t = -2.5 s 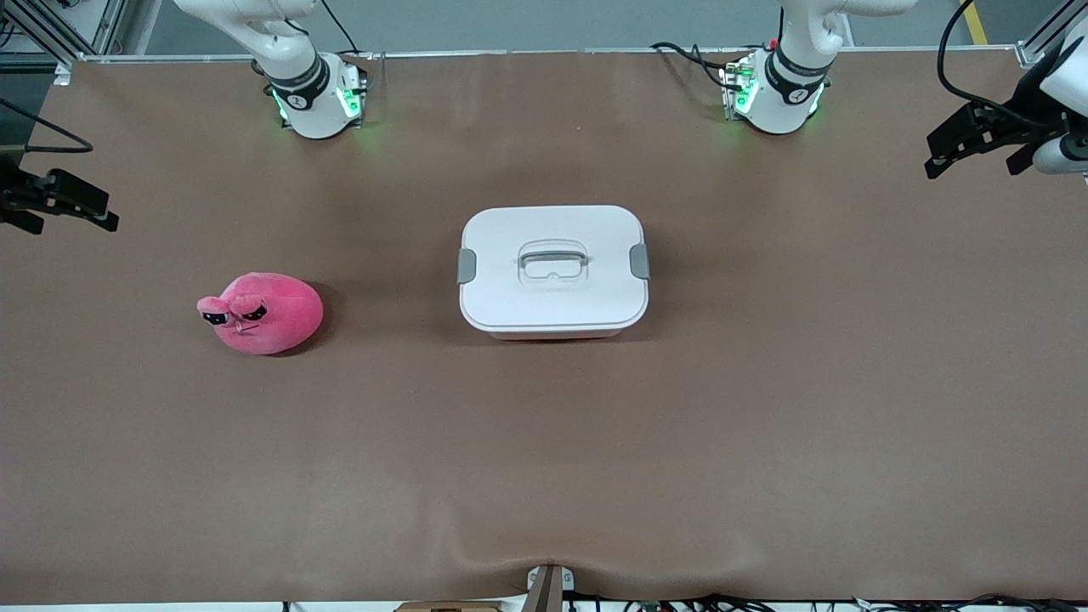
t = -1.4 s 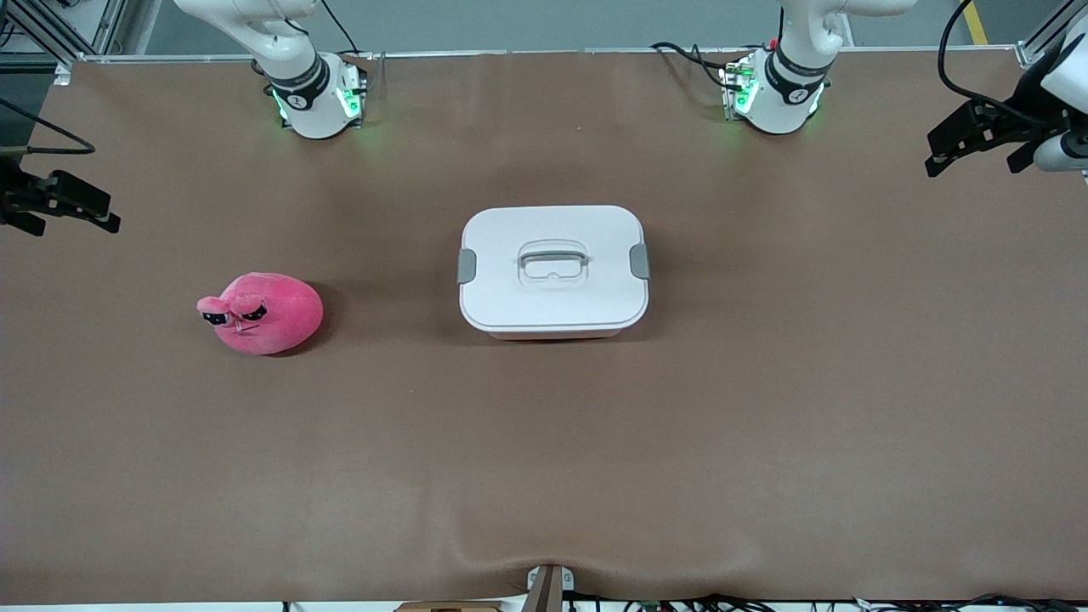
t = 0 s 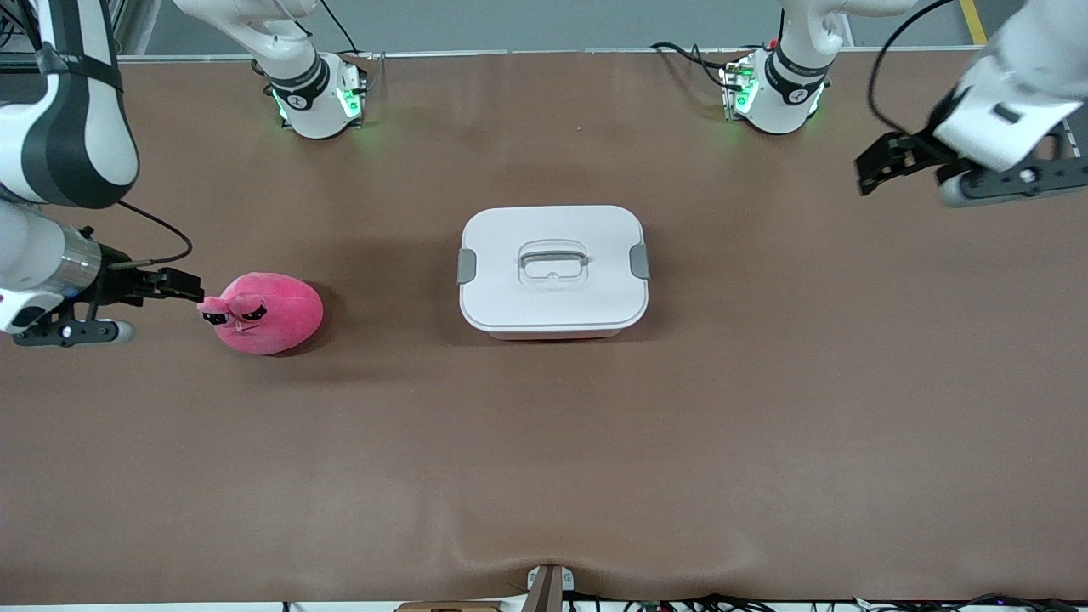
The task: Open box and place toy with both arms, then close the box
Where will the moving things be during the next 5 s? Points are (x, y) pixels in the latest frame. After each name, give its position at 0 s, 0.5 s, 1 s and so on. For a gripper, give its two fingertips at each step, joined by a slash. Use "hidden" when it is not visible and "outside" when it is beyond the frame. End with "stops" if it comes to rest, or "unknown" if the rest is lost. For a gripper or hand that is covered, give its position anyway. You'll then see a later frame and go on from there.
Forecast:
pink plush toy: (264, 313) (264, 313) (264, 313) (264, 313) (264, 313) (264, 313) (265, 316) (256, 315) (238, 306) stops
robot's left gripper: (866, 190)/(938, 181) (770, 236)/(832, 216) (700, 255)/(754, 228) (637, 279)/(680, 244) (588, 279)/(608, 237) (576, 267)/(586, 229) (572, 268)/(580, 231) (571, 270)/(578, 234) (552, 273)/(557, 238) (542, 277)/(548, 243) (540, 273)/(543, 241)
robot's right gripper: (143, 300)/(199, 296) (186, 316)/(238, 311) (201, 308)/(251, 302) (218, 310)/(261, 303) (219, 308)/(258, 302) (238, 305)/(249, 303) (240, 306)/(245, 305) (215, 299)/(219, 298) (193, 291)/(198, 290) stops

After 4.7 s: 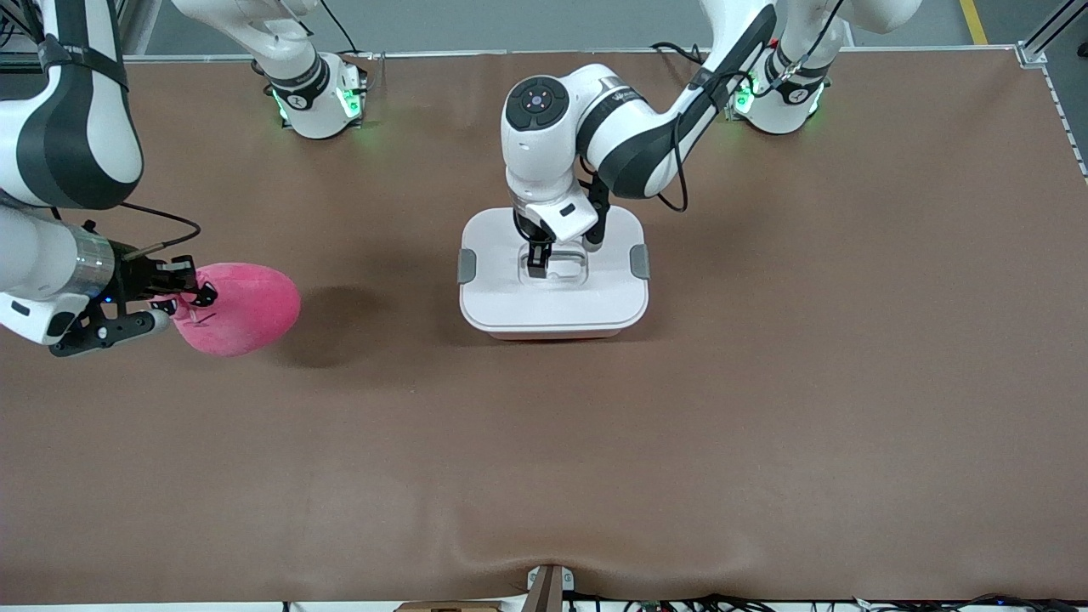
pink plush toy: (235, 308) (237, 307) (245, 309) (261, 299) (277, 289) (294, 279) (344, 268) (395, 256) (446, 248) (490, 263) (493, 264)
white box lid with grey handle: (552, 267) (552, 267) (552, 267) (553, 267) (554, 268) (554, 269) (621, 289) (688, 310) (756, 330) (826, 343) (828, 341)
robot's left gripper: (540, 274)/(545, 241) (540, 272)/(541, 242) (543, 269)/(543, 251) (543, 263)/(544, 257) (543, 261)/(543, 258) (545, 260)/(545, 257) (556, 253)/(557, 249) (631, 275)/(632, 272) (755, 317)/(756, 313) (828, 328)/(830, 325) (833, 326)/(835, 323)
robot's right gripper: (189, 288)/(194, 287) (193, 288)/(198, 287) (200, 290)/(205, 287) (199, 283)/(204, 279) (222, 269)/(226, 265) (262, 241)/(265, 236) (288, 223)/(291, 218) (338, 226)/(339, 221) (425, 204)/(423, 199) (478, 223)/(477, 218) (485, 221)/(483, 217)

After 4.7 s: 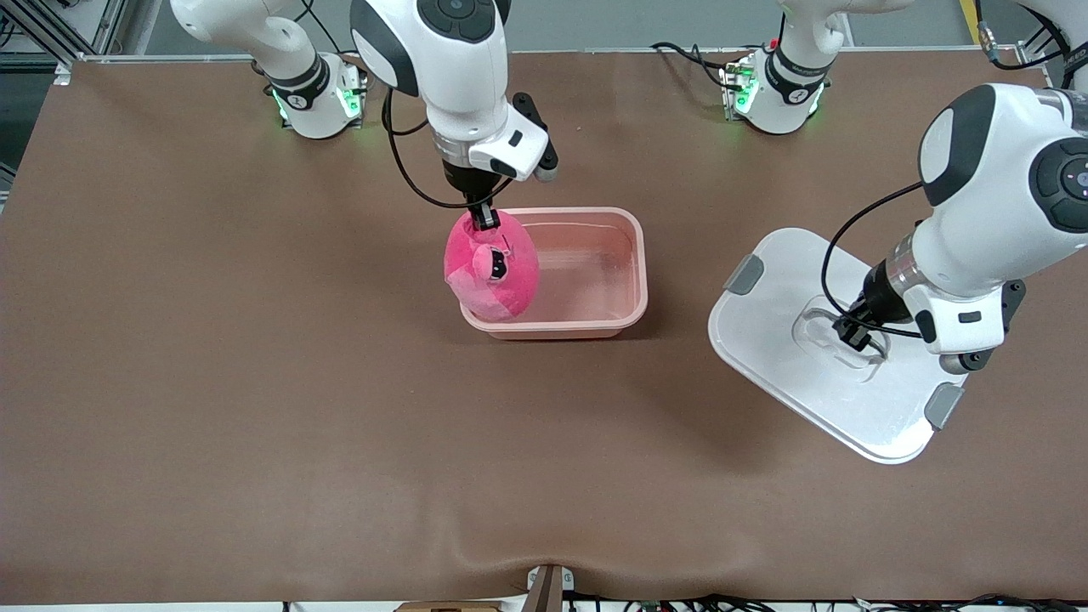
pink plush toy: (491, 265) (499, 265) (540, 275) (569, 282) (569, 282) (569, 282) (569, 282) hidden hidden hidden hidden
white box lid with grey handle: (836, 345) (826, 339) (824, 331) (817, 323) (790, 313) (735, 302) (660, 287) (603, 268) (568, 261) (556, 263) (554, 265)
robot's left gripper: (841, 330)/(843, 326) (830, 325)/(833, 322) (825, 319)/(827, 315) (828, 309)/(830, 305) (799, 301)/(801, 298) (740, 291)/(741, 287) (653, 276)/(653, 272) (596, 258)/(596, 255) (552, 248)/(552, 245) (540, 252)/(540, 248) (547, 256)/(547, 253)
robot's right gripper: (481, 225)/(480, 220) (485, 222)/(483, 217) (476, 243)/(468, 203) (374, 271)/(386, 215) (210, 283)/(261, 236) (109, 265)/(180, 240) (91, 256)/(157, 253) (62, 258)/(127, 259) stops

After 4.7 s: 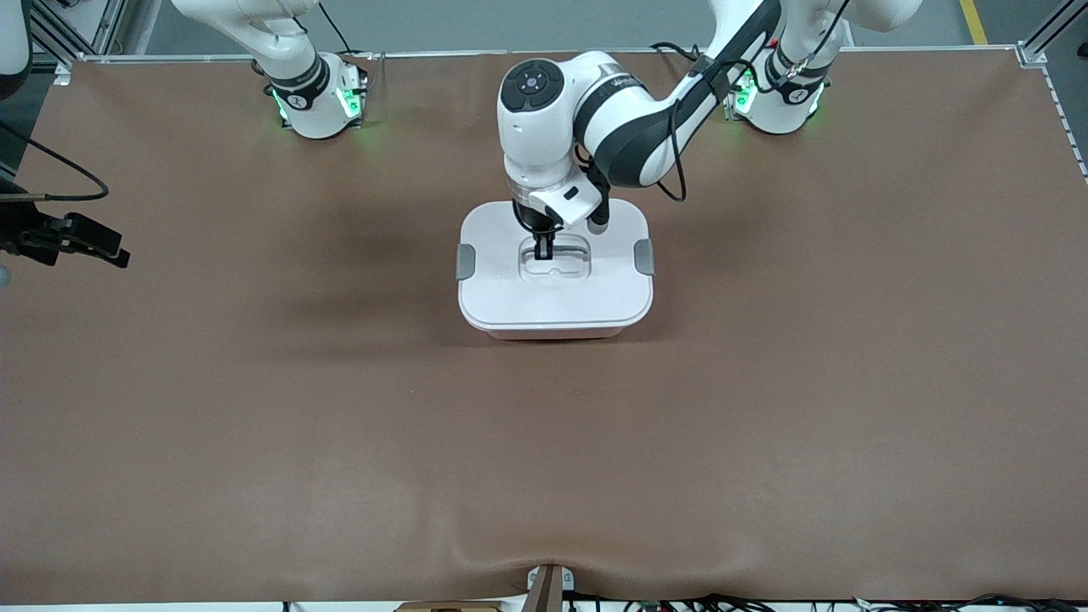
robot's left gripper: (545, 254)/(545, 251) (547, 257)/(547, 254) (542, 260)/(542, 257) (542, 261)/(542, 257) (543, 261)/(543, 258) (543, 261)/(543, 257) (543, 258)/(543, 255) (546, 279)/(547, 248) (598, 321)/(607, 271) (720, 349)/(749, 300) (811, 323)/(862, 284)

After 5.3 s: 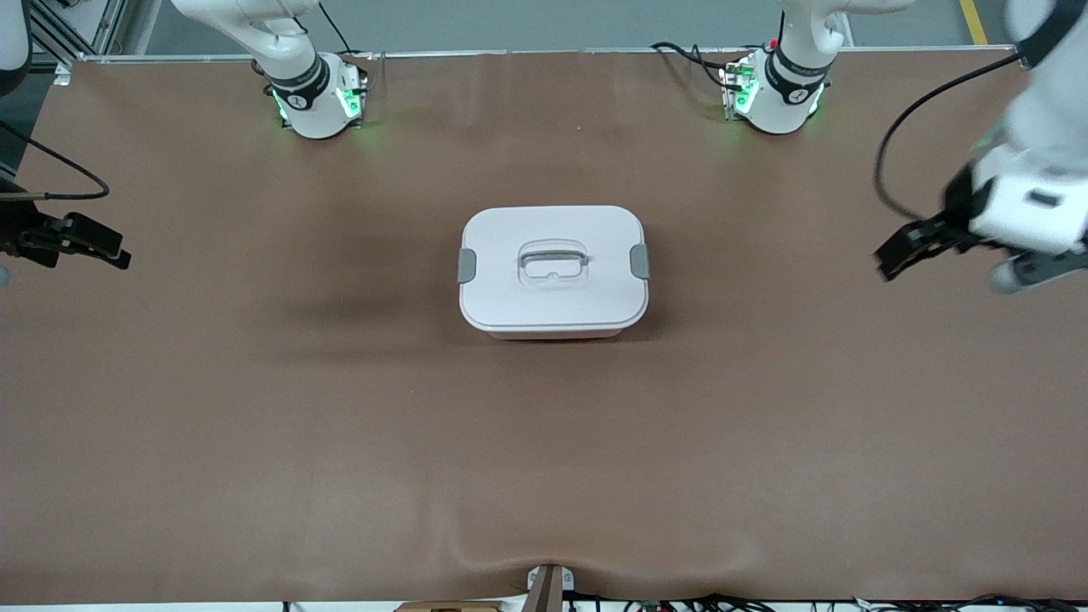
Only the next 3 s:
robot's left gripper: (888, 275)/(955, 249) (984, 203)/(1066, 194) (976, 183)/(1057, 178) (971, 186)/(1051, 181) (957, 188)/(1036, 182) (922, 193)/(995, 185) (924, 189)/(996, 181)

